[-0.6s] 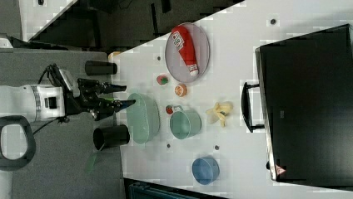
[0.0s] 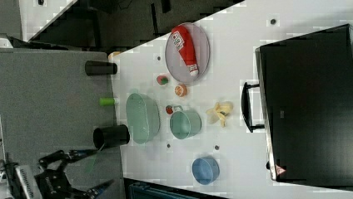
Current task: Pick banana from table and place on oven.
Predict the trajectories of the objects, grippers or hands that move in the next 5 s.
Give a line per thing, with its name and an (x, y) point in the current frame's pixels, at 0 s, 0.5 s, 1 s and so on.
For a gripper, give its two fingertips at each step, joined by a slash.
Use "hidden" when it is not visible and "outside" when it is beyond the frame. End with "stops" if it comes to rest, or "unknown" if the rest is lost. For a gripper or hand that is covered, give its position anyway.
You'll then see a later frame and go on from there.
plush peeled banana: (220, 113) (220, 113) (220, 113) (220, 113) (220, 113) (215, 112) (195, 111) (170, 111) (145, 111) (211, 115) (278, 119)
black two-finger gripper: (98, 151)/(114, 181) (143, 133)/(158, 158) (187, 115)/(199, 136) (207, 108)/(219, 127) (218, 107)/(228, 122) (218, 106)/(225, 115) (199, 104)/(207, 112) (174, 101)/(184, 111) (149, 98)/(161, 110) (211, 107)/(222, 120) (272, 114)/(282, 130)

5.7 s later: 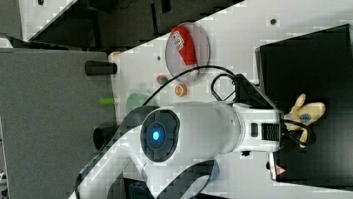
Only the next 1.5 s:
plush peeled banana: (299, 119) (301, 122) (302, 124) (302, 126)
black two-finger gripper: (285, 114)/(295, 137) (214, 110)/(227, 134) (143, 106)/(158, 131) (104, 104)/(120, 129)

